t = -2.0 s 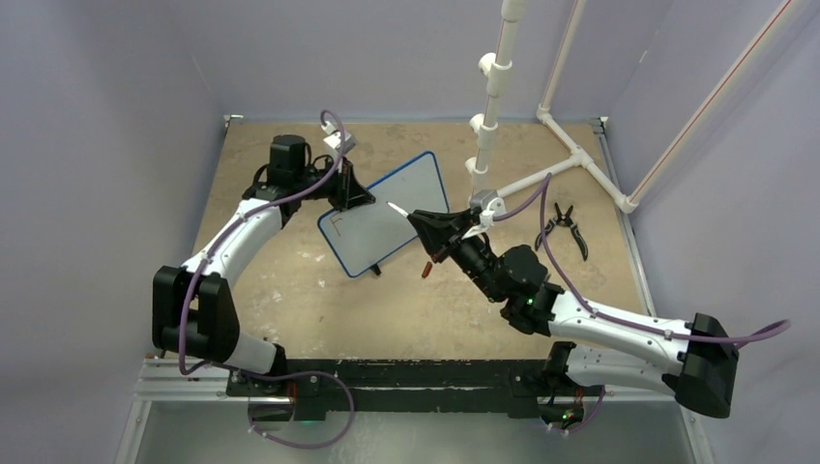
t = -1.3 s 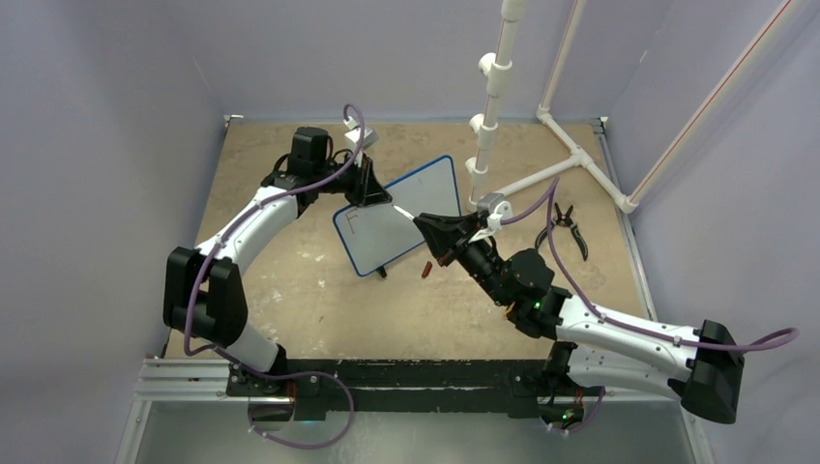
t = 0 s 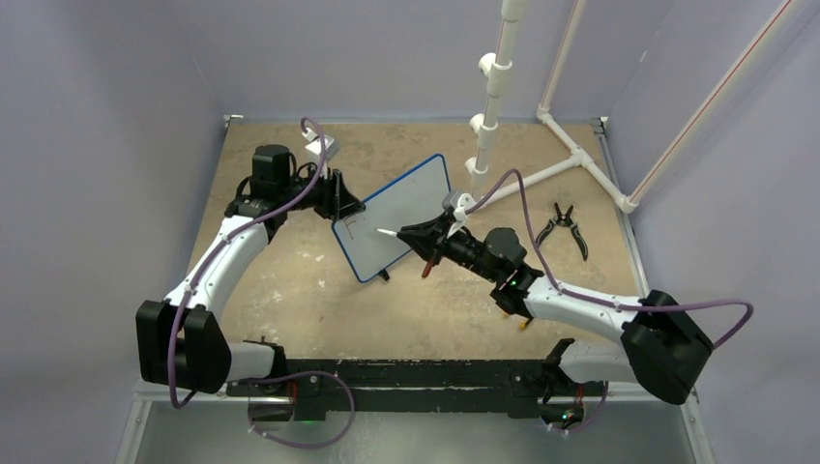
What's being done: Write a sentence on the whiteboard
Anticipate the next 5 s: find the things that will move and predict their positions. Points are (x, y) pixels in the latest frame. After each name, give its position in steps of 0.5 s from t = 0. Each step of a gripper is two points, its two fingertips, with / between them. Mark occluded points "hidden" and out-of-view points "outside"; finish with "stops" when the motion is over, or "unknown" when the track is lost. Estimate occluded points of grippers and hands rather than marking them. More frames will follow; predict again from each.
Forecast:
white marker pen: (393, 233) (379, 224) (376, 228) (374, 225) (371, 228) (369, 230) (371, 230) stops
robot's right gripper: (398, 231)/(399, 230) (384, 221)/(385, 220) (381, 226)/(382, 224) (376, 221)/(378, 219) (375, 223)/(376, 221) (373, 227)/(375, 225) (376, 225)/(378, 223) stops

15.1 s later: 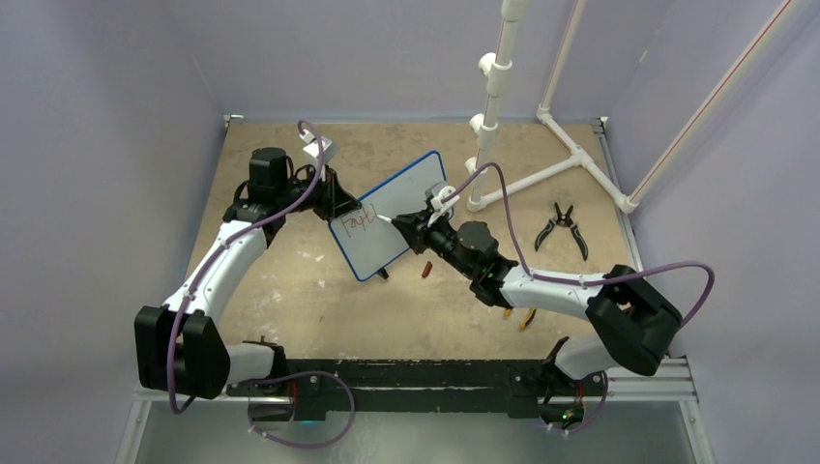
white marker pen: (389, 219) (388, 215) (391, 214) (397, 215) (403, 209) stops
robot's left gripper: (360, 202)/(361, 203) (360, 202)/(361, 203) (360, 202)/(361, 203) (360, 202)/(361, 203) (361, 189)/(371, 198) (377, 184)/(389, 195) (382, 191)/(386, 195) stops
robot's right gripper: (394, 217)/(396, 216) (394, 213)/(396, 212) (396, 212)/(397, 211) (401, 216)/(403, 214) (409, 208)/(411, 207) (416, 203)/(418, 202) (412, 208)/(414, 207) (411, 206)/(413, 205) (413, 210)/(415, 209) (416, 207)/(418, 206) (409, 203)/(412, 202)

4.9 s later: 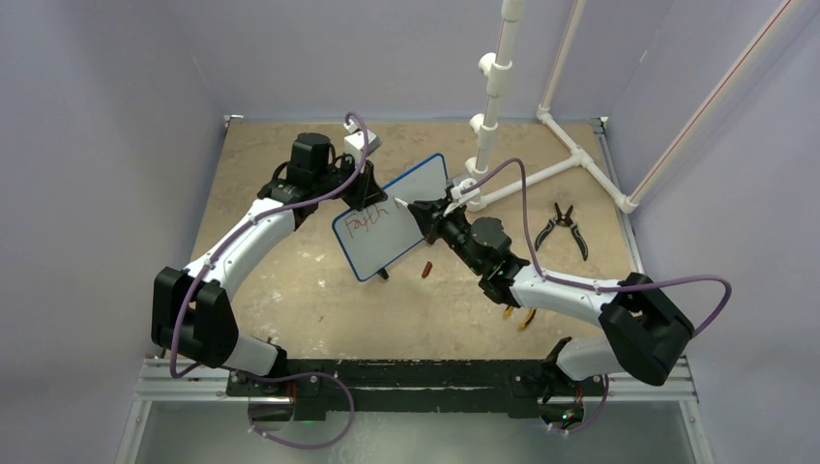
white marker pen: (406, 204) (406, 206) (410, 210) (413, 214) (411, 212) (411, 209) (413, 208) (416, 209) (417, 211) (426, 207) (446, 197)
robot's left gripper: (385, 194)/(387, 195) (385, 194)/(387, 195) (385, 194)/(387, 195) (385, 194)/(387, 195) (385, 194)/(387, 195) (385, 194)/(387, 195) (385, 194)/(387, 195) (385, 194)/(387, 195) (385, 193)/(387, 195) (377, 189)/(396, 203) (384, 177)/(405, 191)
robot's right gripper: (410, 203)/(412, 202) (412, 201)/(414, 200) (412, 203)/(415, 202) (417, 215)/(419, 214) (414, 209)/(416, 208) (414, 207)/(416, 206) (417, 203)/(420, 202) (420, 206)/(422, 206) (420, 210)/(422, 210) (427, 202)/(429, 202) (450, 200)/(452, 200)

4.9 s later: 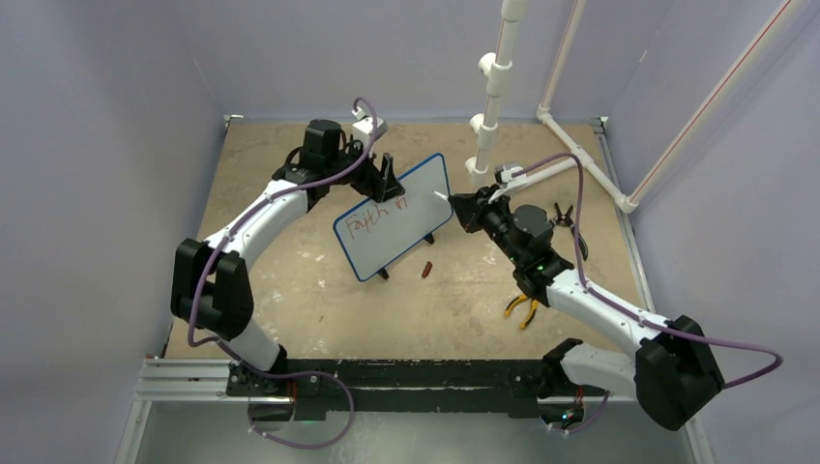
white marker pen: (447, 197) (442, 194) (436, 192) (430, 189) (430, 192) (433, 201) (434, 196) (434, 195) (436, 200) (437, 192) (434, 189)
robot's left gripper: (384, 175)/(404, 190) (395, 177)/(408, 187) (409, 181)/(411, 183) stops
robot's right gripper: (449, 196)/(451, 196) (443, 204)/(444, 203) (439, 194)/(441, 193) (434, 187)/(436, 186) (433, 189)/(435, 188) (436, 200)/(438, 200) (438, 192)/(440, 192) (436, 191)/(438, 190) (439, 199)/(441, 198) (441, 191)/(443, 190) (437, 187)/(439, 186)

